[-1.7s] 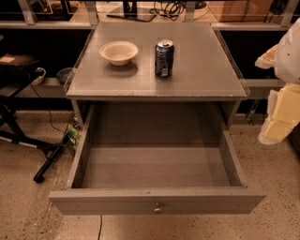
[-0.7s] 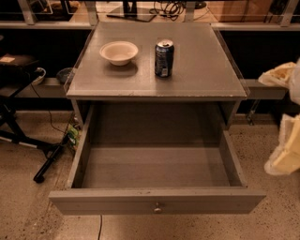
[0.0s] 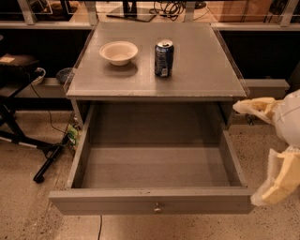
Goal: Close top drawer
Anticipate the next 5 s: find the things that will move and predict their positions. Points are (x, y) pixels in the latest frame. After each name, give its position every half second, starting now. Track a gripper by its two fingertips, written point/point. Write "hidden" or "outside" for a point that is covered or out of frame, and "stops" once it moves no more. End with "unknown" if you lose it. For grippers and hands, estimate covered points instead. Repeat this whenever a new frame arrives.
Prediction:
white gripper with yellow fingers: (234, 107)/(253, 201) (232, 121)/(244, 181) (230, 134)/(235, 161) (228, 149)/(229, 154) (229, 166)/(230, 171) (230, 180)/(231, 186) (229, 189)/(230, 194) (228, 203)/(229, 208) (225, 214)/(226, 219) (220, 215)/(221, 220) (217, 210)/(218, 214)

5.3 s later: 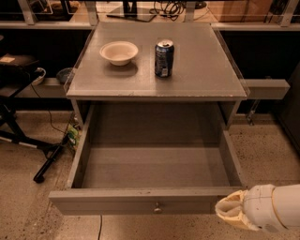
gray wooden top drawer: (157, 157) (157, 156) (157, 153) (156, 151) (156, 146) (156, 142) (156, 141) (156, 132) (156, 132) (156, 131) (156, 127)
white gripper with yellow fingers: (217, 206)/(217, 211) (216, 202)/(216, 207) (213, 194)/(213, 198) (211, 192)/(212, 196) (208, 185)/(208, 190) (206, 179)/(207, 183) (204, 173)/(204, 177) (198, 158)/(199, 163) (199, 155)/(199, 159) (199, 150)/(199, 154) (198, 143)/(199, 148)

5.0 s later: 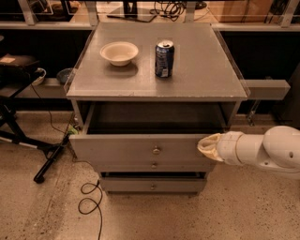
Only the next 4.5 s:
gray wooden top drawer: (156, 127) (156, 127) (156, 125) (155, 122) (156, 119) stops
white gripper with yellow fingers: (198, 143)/(199, 148) (199, 143)/(199, 147) (198, 140)/(198, 143) (197, 135)/(198, 138) (197, 126)/(197, 130) (198, 124)/(198, 128) (198, 124)/(198, 128) (202, 134)/(202, 138) (213, 127)/(200, 152) (224, 115)/(197, 163)

